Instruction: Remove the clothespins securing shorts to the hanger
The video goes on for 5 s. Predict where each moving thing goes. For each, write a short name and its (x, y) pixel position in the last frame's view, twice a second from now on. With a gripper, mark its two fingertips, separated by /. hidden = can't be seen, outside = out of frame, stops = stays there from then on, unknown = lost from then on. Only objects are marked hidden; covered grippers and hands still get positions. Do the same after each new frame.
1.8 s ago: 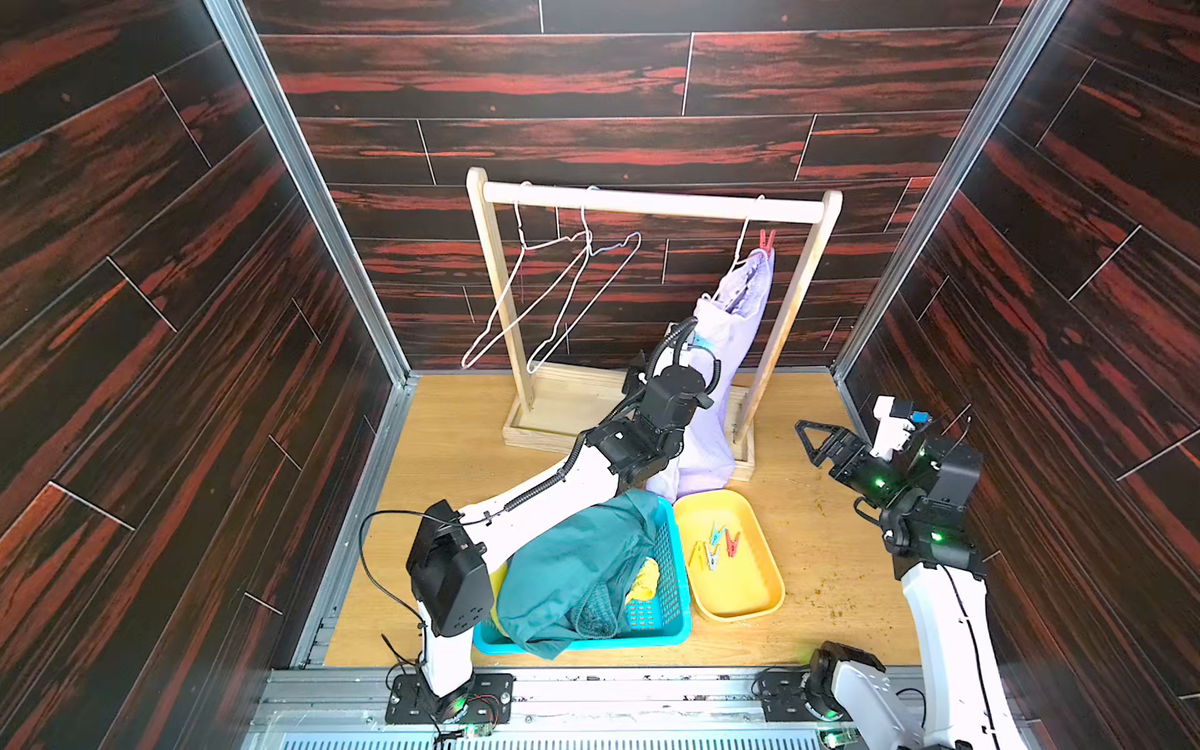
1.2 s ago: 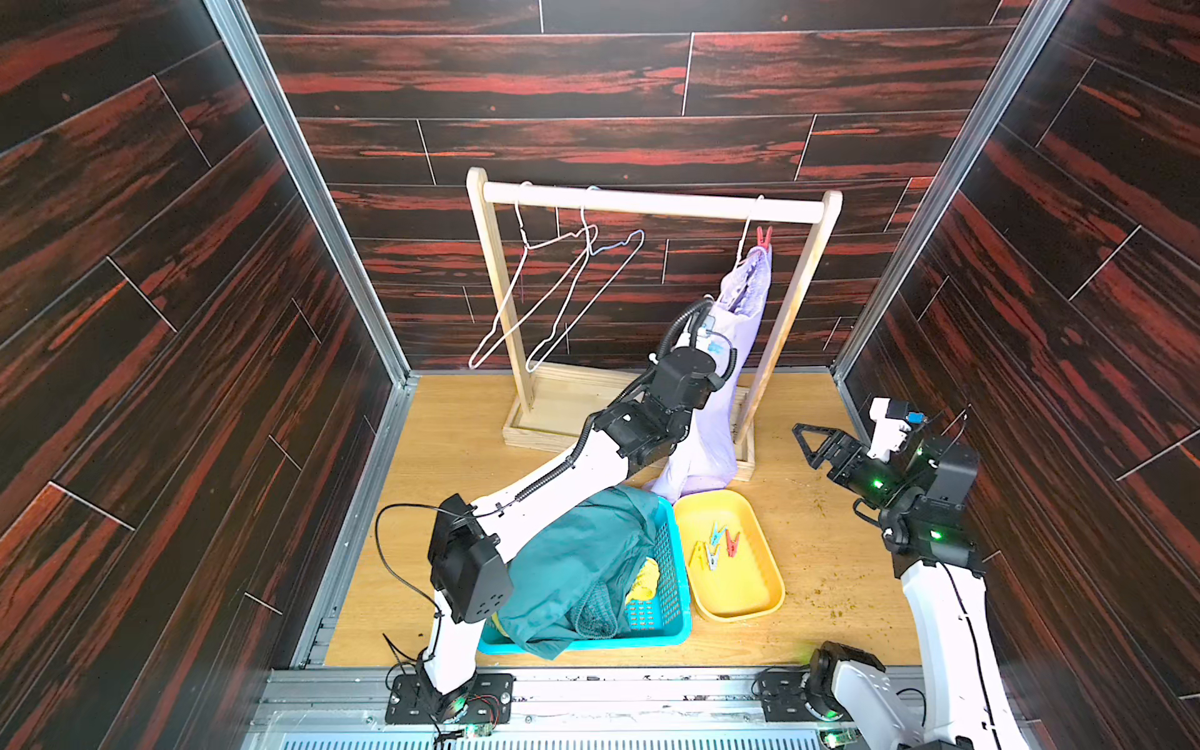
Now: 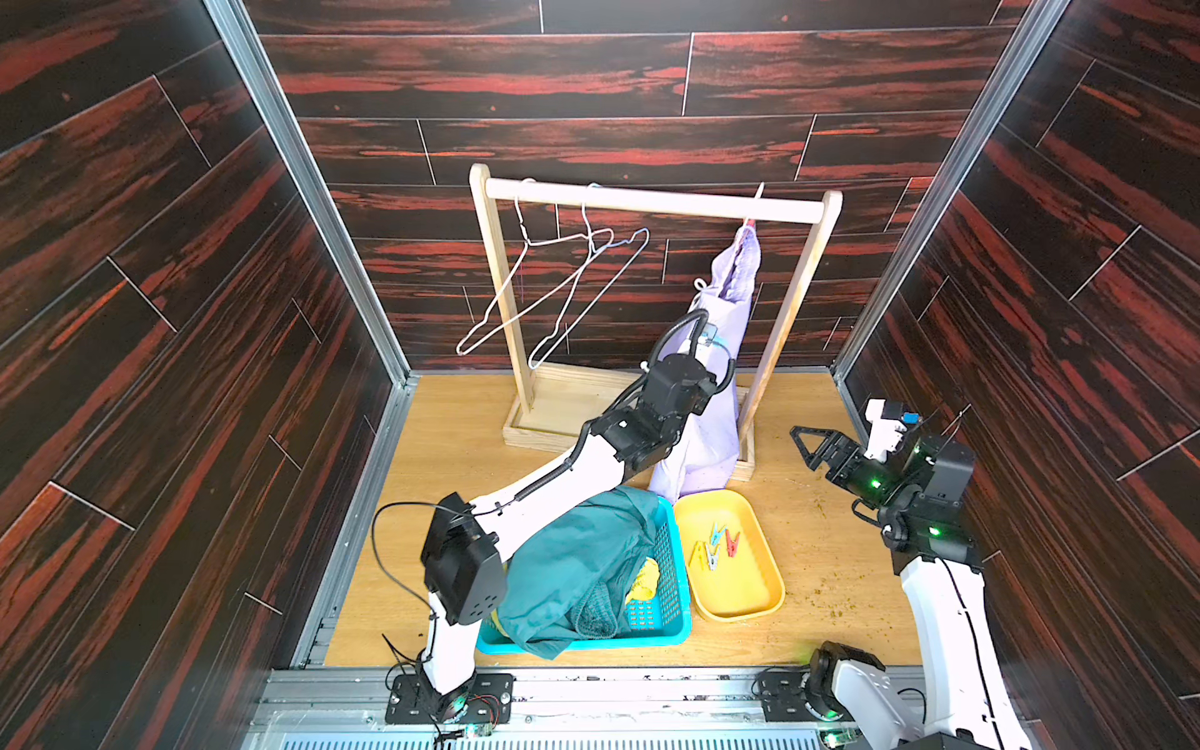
lavender shorts: (713, 371) (692, 381) (699, 364) (711, 364) (699, 386) (684, 400) (668, 394) (647, 362) (611, 353) (561, 349) (541, 362)
white wire hanger: (731, 268) (707, 279) (718, 259) (735, 259) (724, 306) (705, 334) (677, 336) (621, 304) (568, 298) (475, 297) (442, 310)
red clothespin: (748, 221) (722, 231) (754, 195) (773, 195) (761, 252) (747, 279) (731, 263) (694, 182) (649, 159) (557, 129) (536, 137)
teal clothespin: (713, 339) (690, 349) (699, 343) (703, 347) (686, 382) (656, 405) (615, 414) (557, 414) (512, 429) (444, 456) (414, 479)
robot's left gripper: (689, 353)/(691, 354) (669, 361)/(671, 362) (677, 351)/(680, 352) (678, 350)/(680, 351) (670, 381)/(672, 382) (633, 411)/(635, 412) (606, 422)/(609, 423) (560, 412)/(563, 414) (518, 418)/(521, 420) (448, 435)/(451, 437) (430, 456)/(433, 458)
robot's right gripper: (794, 429)/(820, 446) (792, 430)/(818, 447) (793, 429)/(819, 446) (793, 428)/(819, 445) (792, 427)/(817, 443) (790, 427)/(814, 443) (783, 428)/(808, 444) (768, 419)/(794, 432) (750, 406)/(778, 414) (741, 387)/(769, 394) (737, 378)/(764, 382)

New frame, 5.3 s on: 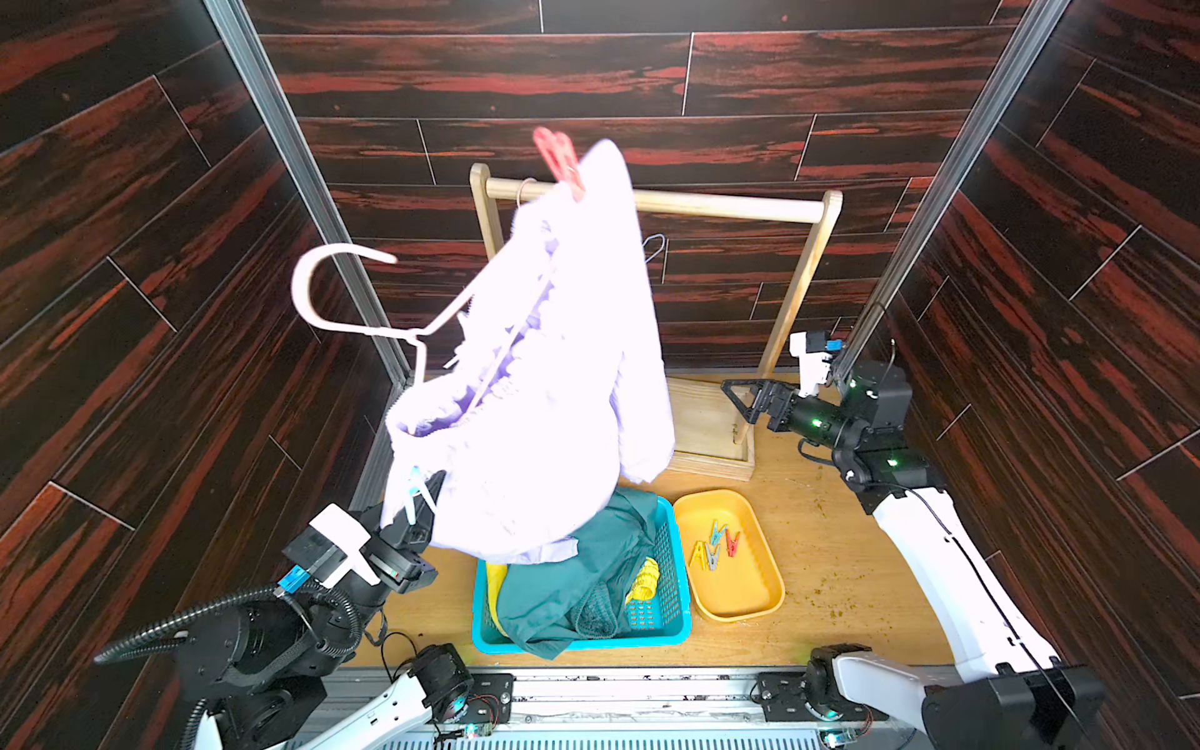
lavender shorts: (544, 379) (582, 383) (620, 387) (647, 394) (628, 415) (603, 432) (579, 460) (568, 495) (571, 512) (580, 517) (586, 520)
white wire hanger: (454, 326) (523, 312) (592, 297) (641, 291) (612, 323) (579, 347) (551, 389) (542, 434) (556, 447) (575, 442) (586, 436)
red clothespin: (561, 163) (628, 178) (696, 193) (743, 210) (711, 237) (680, 253) (660, 282) (649, 329) (645, 363) (653, 377) (662, 384)
teal clothespin: (416, 491) (466, 451) (515, 411) (551, 384) (532, 412) (506, 443) (473, 497) (466, 543) (489, 542) (510, 524) (520, 512)
robot's left gripper: (443, 469)/(446, 471) (501, 469)/(503, 471) (572, 442)/(574, 445) (565, 392)/(567, 394) (567, 419)/(567, 421) (529, 465)/(531, 466) (510, 505)/(511, 507) (493, 564)/(495, 566) (519, 558)/(520, 559) (531, 544)/(532, 545) (534, 535)/(536, 537)
robot's right gripper: (724, 384)/(751, 387) (718, 386)/(746, 389) (715, 391)/(740, 392) (710, 397)/(733, 398) (681, 410)/(703, 407) (629, 447)/(650, 438) (583, 487)/(604, 469) (561, 544)/(583, 521) (567, 563)/(591, 543) (577, 564)/(599, 550) (594, 560)/(616, 547)

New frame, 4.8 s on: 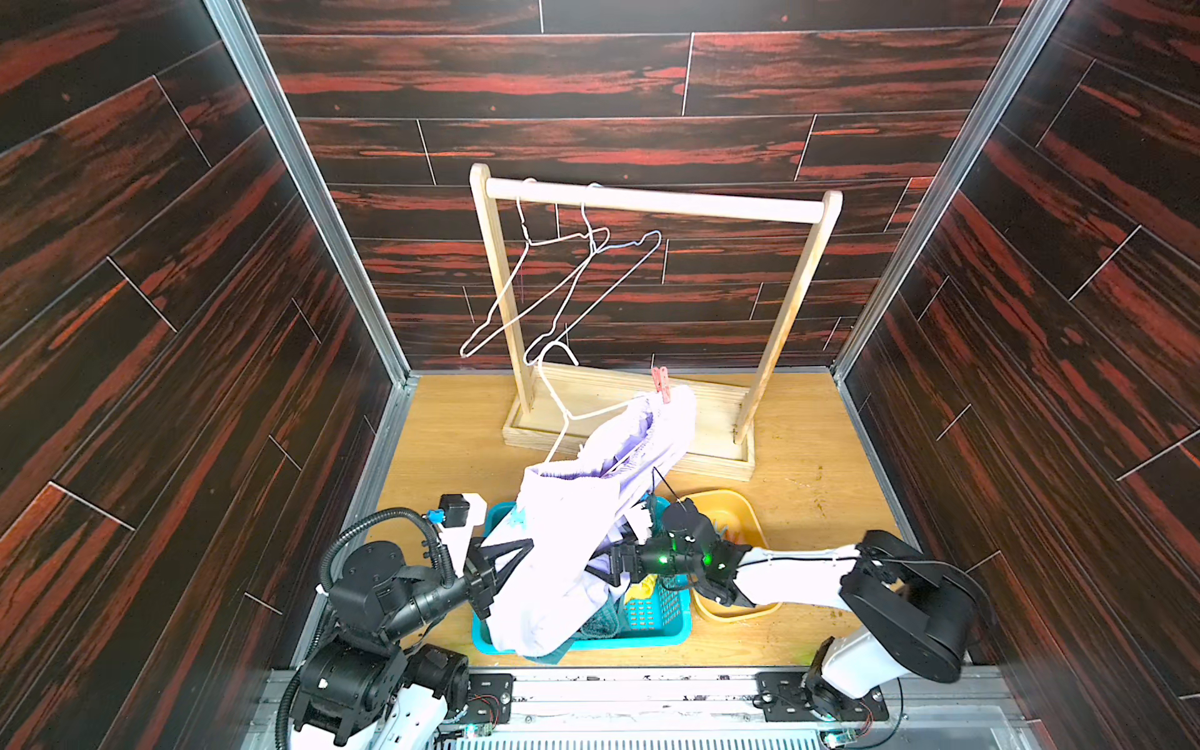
lavender shorts: (585, 521) (587, 519) (591, 517) (600, 517) (607, 520) (612, 524) (618, 527) stops
white wire hanger: (585, 439) (588, 432) (596, 428) (615, 425) (632, 429) (638, 434) (645, 440) stops
red clothespin: (662, 384) (663, 384) (674, 382) (696, 385) (716, 394) (728, 403) (740, 412) (747, 417) stops
teal clothespin: (518, 516) (524, 507) (529, 502) (538, 494) (550, 493) (553, 498) (555, 503) stops
robot's left gripper: (532, 540)/(533, 541) (534, 530)/(535, 531) (539, 525)/(540, 526) (547, 516)/(548, 518) (558, 514)/(559, 516) (565, 523)/(565, 525) stops
robot's right gripper: (581, 562)/(602, 550) (622, 562)/(648, 543) (714, 488)/(739, 481) (752, 402)/(756, 388) (749, 390)/(749, 373) (747, 398)/(743, 376) (741, 405)/(734, 383) (734, 408)/(729, 393) (732, 405)/(730, 399) (732, 403)/(730, 398) (738, 387)/(737, 383)

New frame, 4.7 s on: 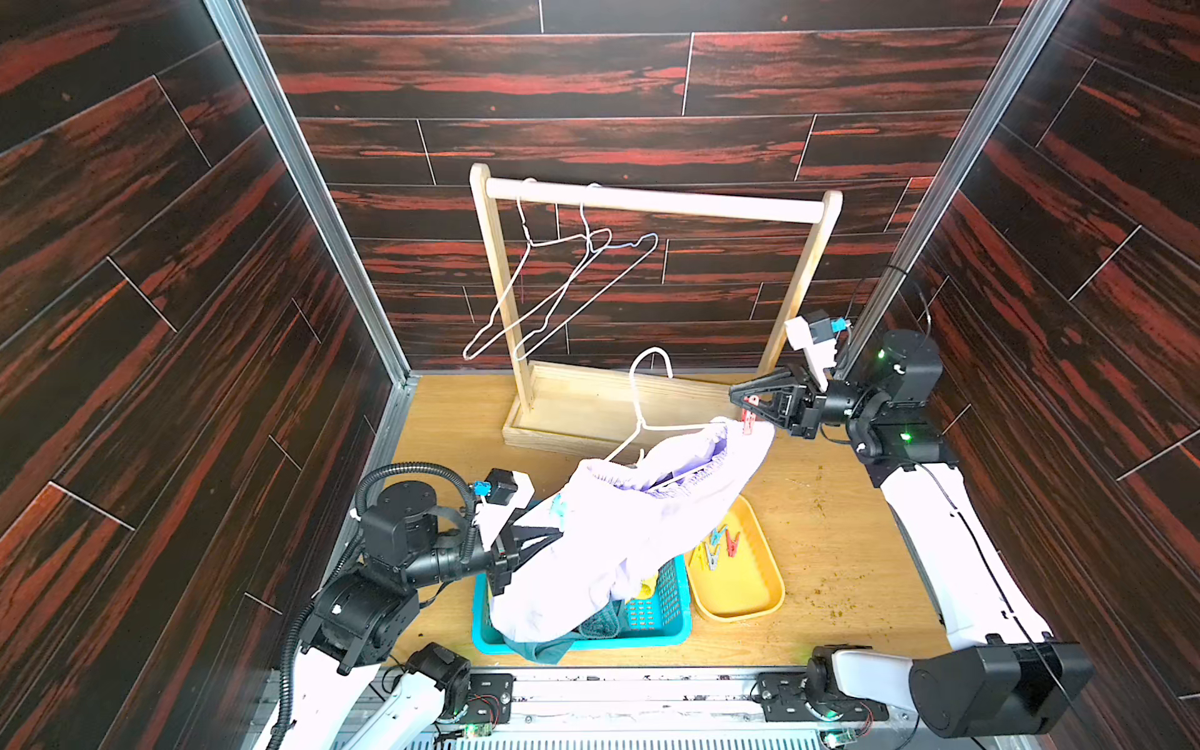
red clothespin: (750, 414) (749, 415) (748, 416) (744, 412) (770, 434) (786, 455) (781, 479) (770, 502) (757, 517) (740, 528) (733, 536)
robot's right gripper: (732, 396)/(731, 392) (743, 384)/(743, 380) (734, 397)/(733, 393) (732, 387)/(732, 383) (775, 396)/(778, 392) (785, 430)/(789, 428) (773, 454)/(777, 453) (765, 476)/(769, 476) (753, 490)/(756, 490) (733, 508)/(736, 509) (727, 513)/(734, 514)

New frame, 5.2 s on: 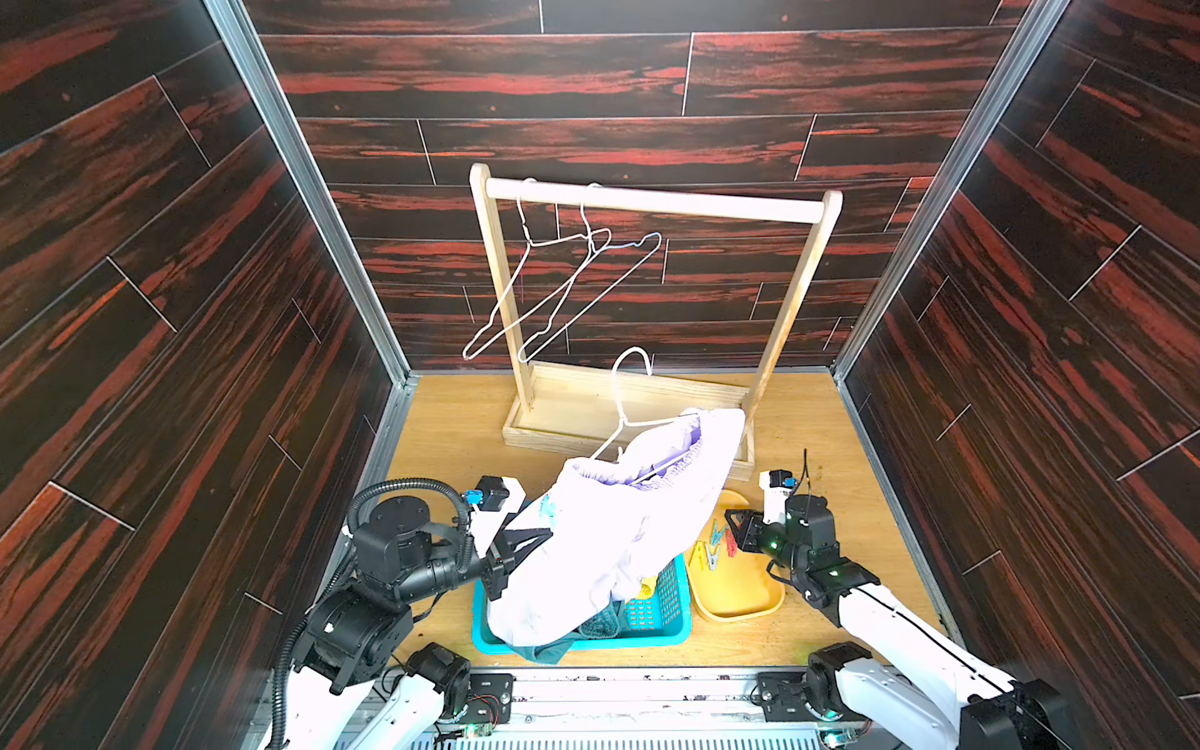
robot's left gripper: (552, 528)/(553, 530) (551, 529)/(552, 531) (550, 529)/(552, 531) (551, 529)/(552, 530) (551, 529)/(552, 530) (552, 527)/(553, 529) (552, 527)/(553, 529) (552, 528)/(553, 529) (532, 503)/(563, 551) (513, 496)/(551, 546) (513, 484)/(552, 531)
robot's right gripper: (725, 513)/(736, 514) (724, 509)/(743, 510) (720, 470)/(744, 449) (667, 456)/(689, 430) (633, 425)/(656, 396) (602, 423)/(625, 392) (590, 417)/(612, 391) (589, 408)/(600, 396) (588, 422)/(591, 419) (589, 422)/(591, 419) (596, 403)/(599, 400)

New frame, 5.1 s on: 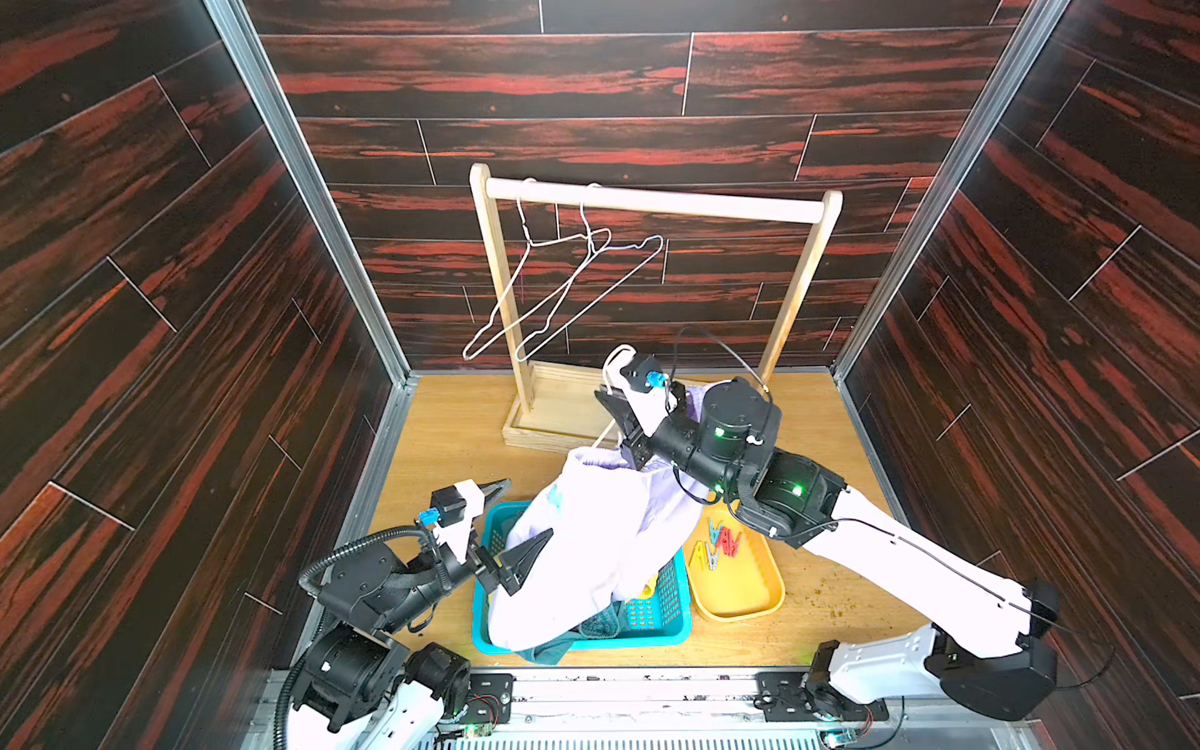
lavender shorts: (602, 527) (600, 527) (600, 524) (600, 523) (600, 525) (600, 527) (600, 527) (600, 529) (600, 529) (594, 535) (583, 547)
white wire hanger: (628, 429) (624, 429) (626, 425) (626, 424) (624, 427) (624, 429) (624, 429) (624, 431) (624, 433) (618, 438) (598, 450)
teal clothespin: (555, 497) (553, 499) (553, 493) (553, 492) (554, 495) (555, 497) (555, 497) (557, 495) (547, 495) (516, 491) (504, 489)
robot's left gripper: (513, 482)/(552, 529) (504, 468)/(549, 510) (522, 469)/(563, 516) (531, 468)/(572, 511) (551, 474)/(582, 511) (546, 475)/(574, 505) (555, 480)/(574, 501) (559, 484)/(565, 489) (549, 483)/(552, 485) (503, 480)/(506, 482) (495, 478)/(498, 480)
robot's right gripper: (597, 393)/(599, 390) (594, 395)/(597, 392) (598, 388)/(600, 386) (597, 388)/(600, 385) (596, 389)/(599, 386) (596, 392)/(599, 389) (596, 392)/(599, 389) (596, 394)/(599, 391) (596, 395)/(599, 392) (596, 397)/(599, 395) (567, 420)/(570, 417)

